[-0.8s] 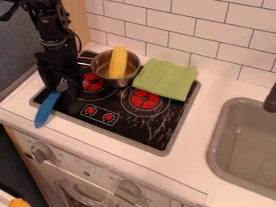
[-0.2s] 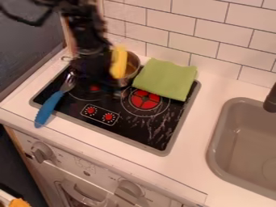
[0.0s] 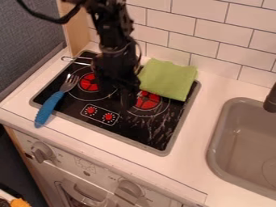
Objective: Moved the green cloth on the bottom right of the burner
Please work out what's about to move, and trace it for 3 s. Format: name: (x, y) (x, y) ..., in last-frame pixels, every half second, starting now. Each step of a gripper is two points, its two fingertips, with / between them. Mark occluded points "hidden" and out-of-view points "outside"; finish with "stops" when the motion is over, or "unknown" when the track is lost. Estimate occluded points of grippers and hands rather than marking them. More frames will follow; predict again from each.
green cloth: (166, 79) (166, 79) (165, 80) (155, 94) (144, 108) (137, 119) (132, 127)
black robot gripper: (103, 93)/(127, 108) (141, 75)/(166, 86) (148, 79)/(171, 89) (136, 93)/(160, 105) (124, 107)/(148, 122) (113, 112)/(138, 126) (102, 110)/(129, 123)

